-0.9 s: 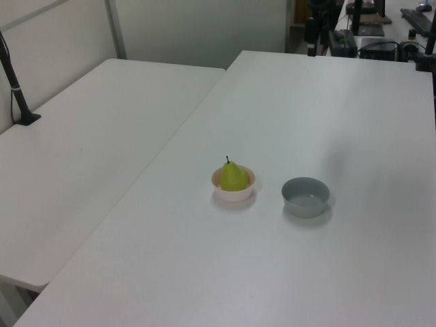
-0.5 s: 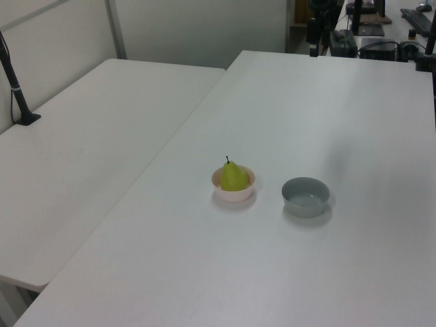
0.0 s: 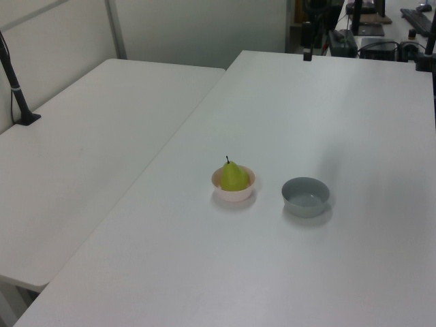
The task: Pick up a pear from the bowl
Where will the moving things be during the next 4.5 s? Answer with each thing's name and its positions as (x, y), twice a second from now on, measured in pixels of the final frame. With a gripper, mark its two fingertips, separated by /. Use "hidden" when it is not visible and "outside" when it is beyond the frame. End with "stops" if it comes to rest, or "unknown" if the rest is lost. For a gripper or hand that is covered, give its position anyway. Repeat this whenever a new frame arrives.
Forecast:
green pear: (234, 178) (234, 178) (234, 178) (234, 178) (233, 178) (229, 166) (235, 128) (267, 92) (284, 112) (285, 134)
gripper: (315, 50)/(306, 62) (272, 89)/(264, 104) (253, 127)/(244, 145) (245, 159)/(237, 180) (240, 166)/(232, 187) (237, 168)/(230, 184) (236, 120)/(227, 133) (275, 80)/(267, 91) (288, 104)/(282, 117) (288, 125)/(283, 139)

